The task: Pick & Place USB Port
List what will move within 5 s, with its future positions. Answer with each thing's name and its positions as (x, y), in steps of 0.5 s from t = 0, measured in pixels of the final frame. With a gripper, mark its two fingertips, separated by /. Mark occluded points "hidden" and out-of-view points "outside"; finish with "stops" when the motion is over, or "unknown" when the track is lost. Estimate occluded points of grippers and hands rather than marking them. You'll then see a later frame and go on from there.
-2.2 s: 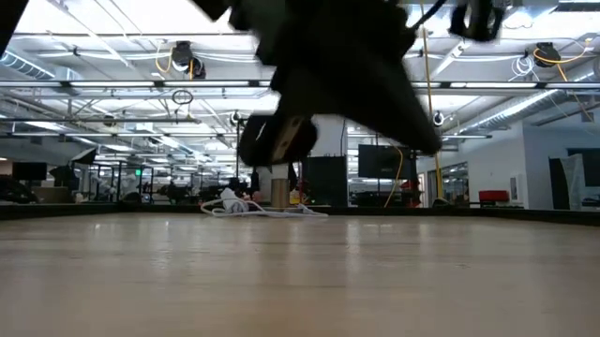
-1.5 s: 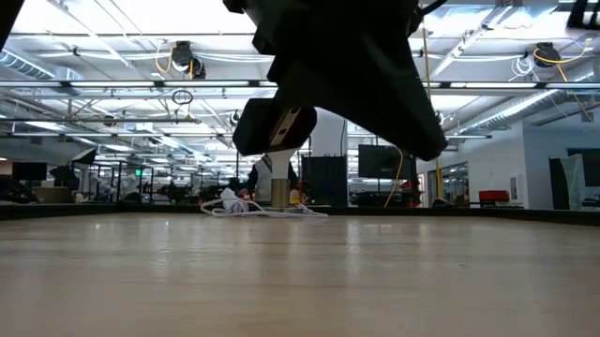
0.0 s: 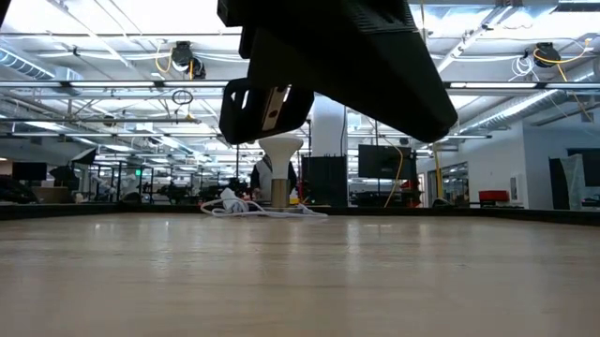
white box: hidden hidden hidden (591, 168) (591, 168) (591, 168) (591, 168) (592, 161) (596, 141) stops
robot's left gripper: (444, 125)/(444, 125) (442, 127)/(442, 127) (442, 128)/(442, 128) (506, 91)/(506, 91) (507, 92)/(507, 92) outside outside outside outside outside (293, 68)/(293, 67)

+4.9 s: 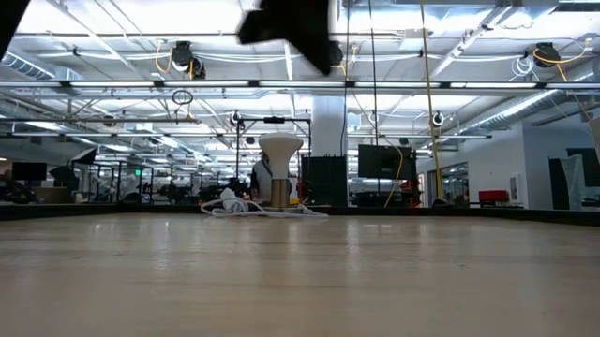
robot's left gripper: (334, 72)/(334, 72) (239, 26)/(239, 26) (229, 18)/(229, 18) (227, 16)/(227, 16) (229, 15)/(229, 15) (236, 18)/(236, 18) (228, 13)/(228, 13) (226, 14)/(226, 14) (227, 14)/(227, 14) (246, 14)/(246, 14) (195, 24)/(195, 24)
robot's right gripper: outside (534, 3)/(534, 3) outside outside outside (552, 109)/(552, 109) outside outside outside (532, 22)/(532, 22) outside

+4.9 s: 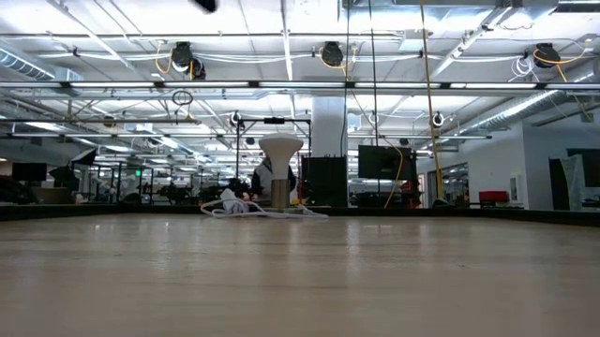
robot's left gripper: (219, 7)/(219, 7) outside (201, 32)/(201, 32) (170, 96)/(170, 96) (167, 105)/(167, 105) (160, 114)/(160, 114) (75, 179)/(75, 179) (95, 174)/(95, 174) stops
robot's right gripper: outside outside outside outside outside outside (596, 51)/(596, 51) (535, 77)/(535, 77) (531, 74)/(531, 74) stops

